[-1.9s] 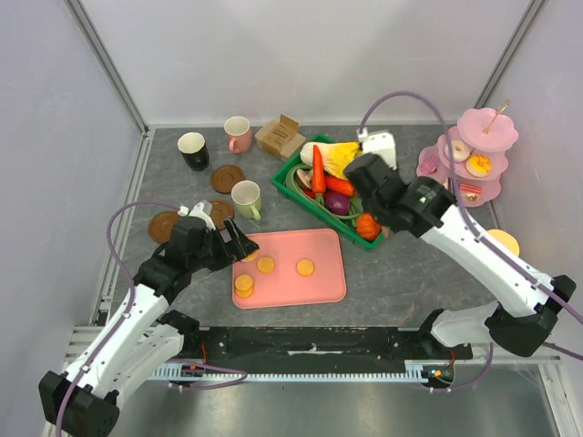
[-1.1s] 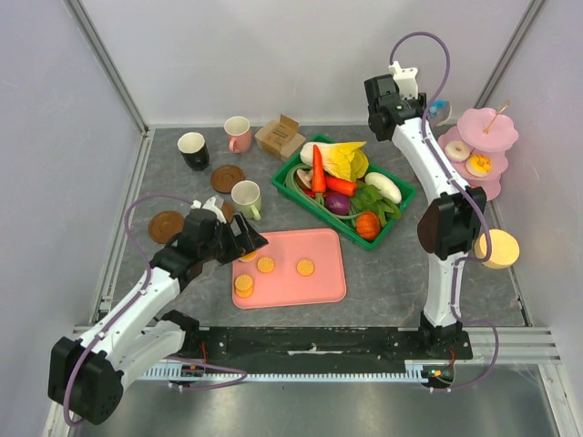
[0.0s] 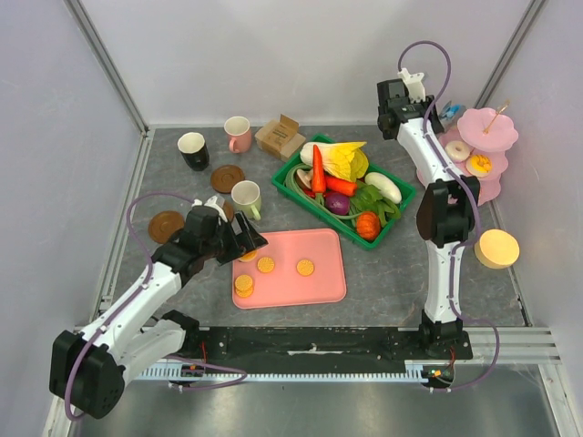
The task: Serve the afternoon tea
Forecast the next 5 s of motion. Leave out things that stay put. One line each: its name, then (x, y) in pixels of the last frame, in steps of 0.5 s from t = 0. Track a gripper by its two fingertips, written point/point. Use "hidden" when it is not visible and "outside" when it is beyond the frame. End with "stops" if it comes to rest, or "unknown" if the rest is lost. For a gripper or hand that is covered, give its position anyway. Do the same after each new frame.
metal tongs: (433, 127) (435, 133) (436, 134) (437, 136) (425, 128) hidden (377, 141) (324, 222) (289, 270) (281, 272) hidden
robot's left gripper: (243, 252)/(265, 242) (239, 252)/(262, 241) (238, 252)/(262, 241) (239, 252)/(262, 241) (240, 253)/(263, 242) (240, 252)/(263, 241) (239, 249)/(261, 238) (223, 251)/(246, 241) (211, 257)/(236, 245) stops
robot's right gripper: (434, 130)/(446, 129) (443, 135)/(454, 134) (441, 140)/(455, 139) (440, 141)/(456, 140) (432, 131)/(448, 131) (399, 126)/(416, 125) (371, 137)/(390, 139) (320, 233)/(334, 226) (283, 278)/(296, 264) (274, 275)/(288, 260) (266, 274)/(279, 258)

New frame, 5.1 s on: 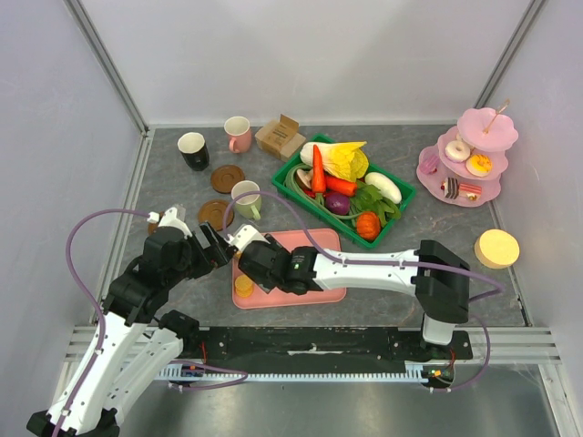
metal tongs: hidden hidden (316, 227) (412, 180) (489, 184) (494, 186) (496, 186) (491, 184) (490, 181) stops
orange glazed donut: (244, 249) hidden (288, 196) (350, 137) hidden hidden hidden hidden hidden hidden hidden
robot's left gripper: (211, 259)/(236, 247) (211, 259)/(236, 247) (212, 256)/(237, 244) (220, 252)/(245, 241) (229, 249)/(253, 238) stops
robot's right gripper: (264, 274)/(278, 258) (266, 269)/(277, 256) (289, 236)/(303, 227) (420, 151)/(436, 155) (497, 189)/(511, 200) (498, 184)/(511, 194) (490, 181)/(502, 189) (487, 176)/(500, 184) (485, 171)/(498, 179) (481, 169)/(498, 178) (481, 169)/(499, 179)

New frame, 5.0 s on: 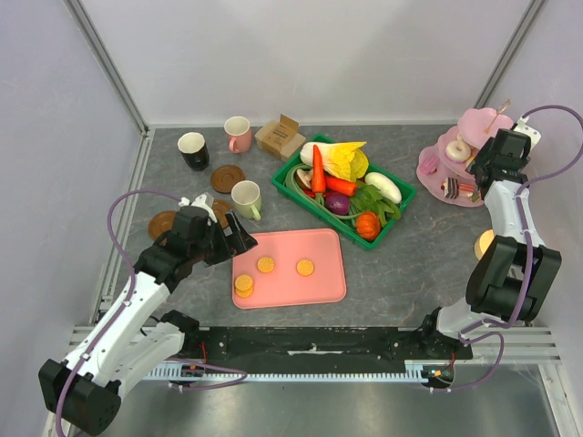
metal tongs: (489, 179) (491, 179) (492, 180) (495, 185) (464, 196) (407, 202) (365, 226) (337, 271) hidden hidden hidden
robot's right gripper: (481, 169)/(499, 179) (485, 165)/(503, 175) (486, 169)/(503, 180) (483, 182)/(500, 193) (470, 195)/(486, 207) (399, 201)/(414, 204) (331, 233)/(344, 222) (324, 273)/(337, 259) (327, 288)/(339, 272) (324, 292)/(337, 276) (321, 286)/(333, 271)

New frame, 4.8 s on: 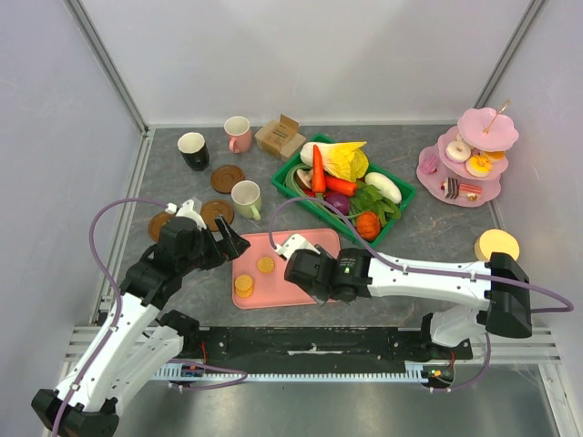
metal tongs: hidden (323, 280) (323, 277) (336, 251) (385, 177) (440, 119) (452, 121) (456, 125) (460, 123) (418, 127) (323, 217)
round orange biscuit: hidden hidden hidden hidden (379, 137) (459, 97) hidden hidden hidden (473, 121) (473, 121)
robot's left gripper: (223, 253)/(247, 243) (223, 253)/(247, 244) (223, 253)/(247, 244) (223, 253)/(247, 243) (225, 249)/(249, 239) (232, 247)/(255, 238) (233, 245)/(256, 236) (233, 245)/(256, 237) (233, 245)/(256, 236) (233, 246)/(256, 237) (223, 252)/(247, 242)
robot's right gripper: (319, 288)/(332, 273) (320, 287)/(332, 274) (324, 283)/(334, 272) (323, 258)/(334, 250) (388, 162)/(402, 161) (439, 115)/(452, 117) (461, 118)/(473, 120) (455, 125)/(469, 129) (456, 123)/(474, 129) (416, 118)/(436, 121) (312, 232)/(327, 222)

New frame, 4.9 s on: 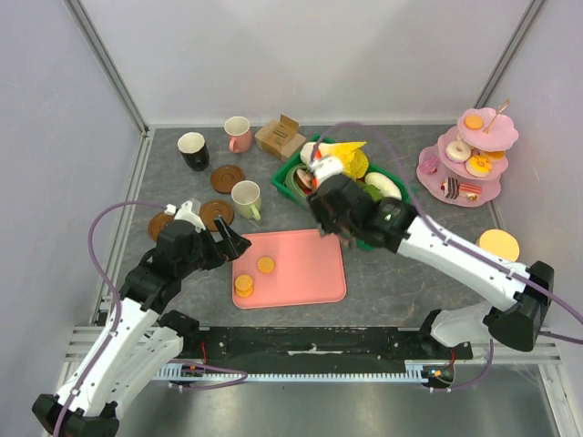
metal tongs: (326, 209) (299, 277) (293, 284) (288, 283) (290, 281) (290, 281) (287, 277) (286, 266) (369, 179) (454, 141) (465, 142)
robot's left gripper: (225, 251)/(249, 242) (220, 257)/(244, 247) (220, 257)/(244, 247) (220, 257)/(244, 247) (220, 257)/(244, 247) (219, 257)/(243, 247) (219, 257)/(243, 247) (218, 256)/(243, 246) (227, 251)/(251, 242) (237, 248)/(259, 239) (238, 246)/(260, 238)
robot's right gripper: (319, 218)/(335, 210) (295, 280)/(306, 266) (292, 289)/(303, 273) (283, 287)/(294, 272) (285, 285)/(294, 273) (286, 288)/(296, 273) (289, 283)/(297, 271) (291, 265)/(299, 255) (359, 175)/(372, 173) (453, 132)/(466, 135) (467, 143)/(479, 146)

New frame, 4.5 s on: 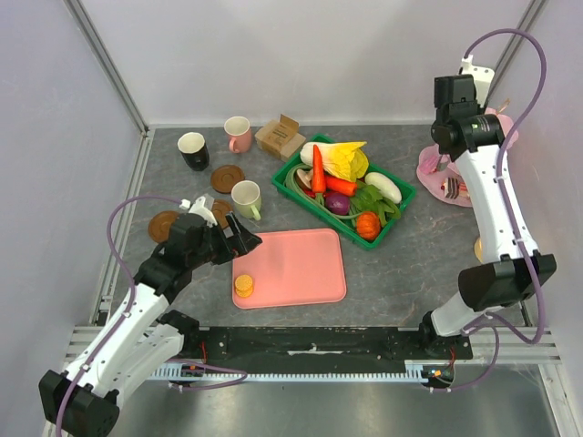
metal tongs: (460, 138) (465, 142) (471, 146) (480, 141) (388, 173) (306, 257) (285, 285) (279, 290) (278, 291) (285, 274) (340, 211)
round orange biscuit: (243, 282) (243, 282) (243, 282) (243, 282) (243, 282) (243, 282) (243, 282) (243, 282) (243, 282) (248, 259) (316, 176)
robot's left gripper: (237, 248)/(260, 239) (238, 246)/(260, 238) (239, 247)/(261, 238) (239, 247)/(261, 239) (234, 250)/(256, 242) (217, 259)/(241, 249) (215, 263)/(239, 252) (215, 263)/(239, 252) (215, 263)/(239, 252) (215, 263)/(239, 252) (220, 258)/(244, 247)
robot's right gripper: (455, 133)/(468, 136) (466, 144)/(478, 147) (461, 149)/(481, 155) (465, 140)/(486, 147) (376, 158)/(397, 157) (295, 274)/(306, 258) (277, 295)/(285, 277) (271, 295)/(278, 276) (271, 295)/(278, 278) (272, 277)/(280, 264) (330, 203)/(342, 198)

